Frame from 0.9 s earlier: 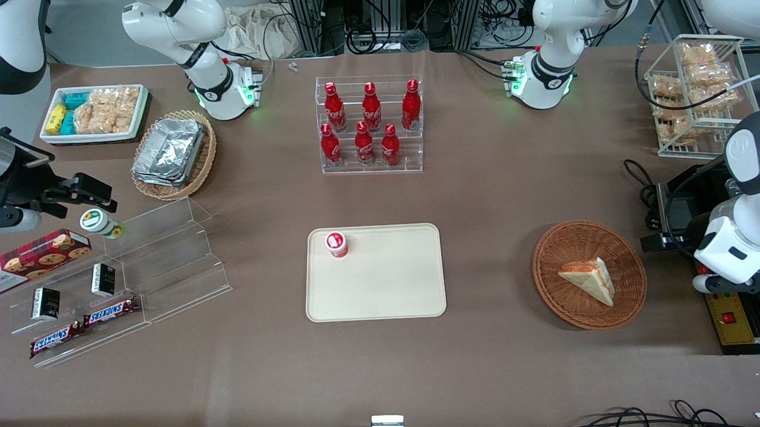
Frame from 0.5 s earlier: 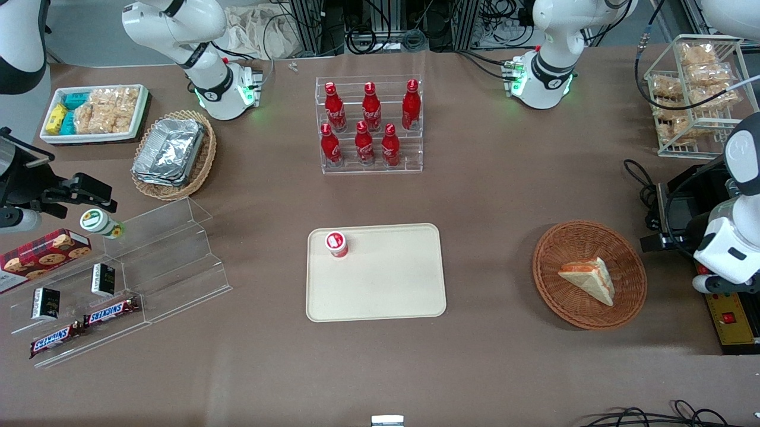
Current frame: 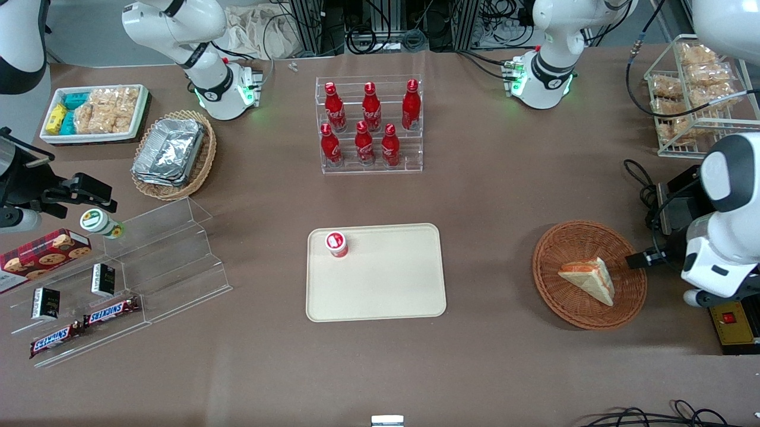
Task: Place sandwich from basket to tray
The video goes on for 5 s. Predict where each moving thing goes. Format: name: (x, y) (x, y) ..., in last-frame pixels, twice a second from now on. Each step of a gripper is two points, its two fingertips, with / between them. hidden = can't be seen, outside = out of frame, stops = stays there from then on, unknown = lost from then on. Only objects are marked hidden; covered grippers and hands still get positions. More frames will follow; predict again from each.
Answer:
triangular sandwich: (590, 280) (590, 280) (591, 280) (593, 281) (594, 280) (607, 260) (586, 249) (544, 244) (506, 243) (472, 259) (439, 266)
gripper: (630, 264)/(669, 253) (602, 278)/(630, 259) (593, 284)/(614, 260) (587, 282)/(604, 259) (597, 277)/(603, 268) (623, 256)/(626, 251) (593, 241)/(598, 237) (531, 224)/(537, 223) (509, 222)/(515, 221) (477, 251)/(483, 250) (435, 252)/(440, 252)

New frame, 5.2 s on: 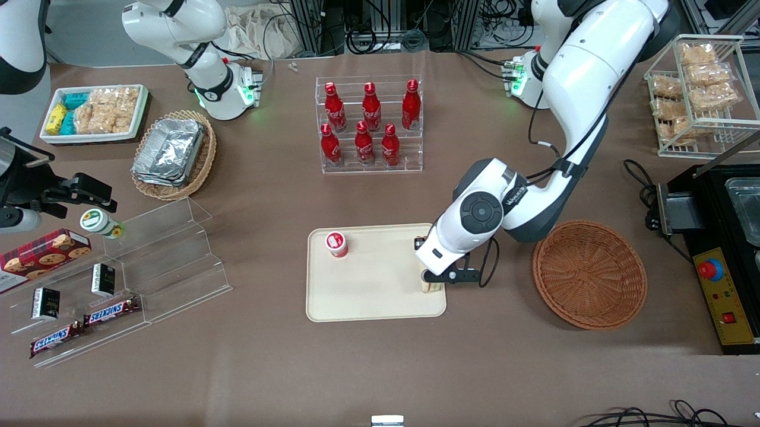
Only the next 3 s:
gripper: (431, 253)/(436, 253) (427, 255)/(439, 255) (436, 259)/(469, 256) (519, 251)/(558, 247) (606, 241)/(649, 228) (627, 237)/(670, 222) (630, 237)/(674, 224)

